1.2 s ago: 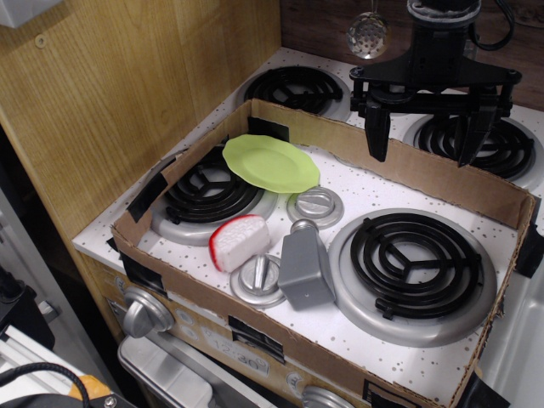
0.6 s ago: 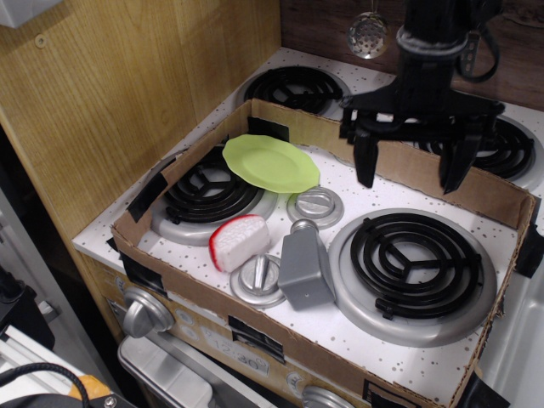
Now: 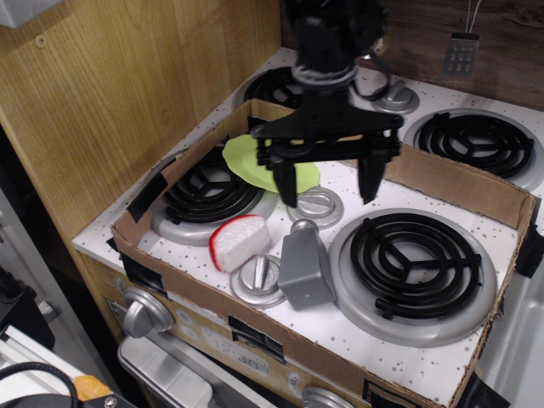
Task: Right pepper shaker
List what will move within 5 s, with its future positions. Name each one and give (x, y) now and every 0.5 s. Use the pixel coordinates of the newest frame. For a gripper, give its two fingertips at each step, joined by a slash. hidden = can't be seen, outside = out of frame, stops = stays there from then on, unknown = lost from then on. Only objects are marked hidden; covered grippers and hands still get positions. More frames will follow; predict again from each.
gray pepper shaker with silver cap: (306, 267) (306, 267) (306, 267) (308, 266) (309, 265) (315, 252) (338, 217) (368, 197) (387, 190) (408, 173) (408, 178)
black robot gripper: (292, 207)/(367, 203) (268, 232)/(340, 221) (269, 247)/(337, 232) (275, 256)/(334, 242) (281, 265)/(332, 252) (286, 250)/(338, 239) (310, 212)/(362, 202) (340, 190)/(390, 183) (368, 176)/(418, 173) (382, 168)/(432, 168) (380, 166)/(432, 167)

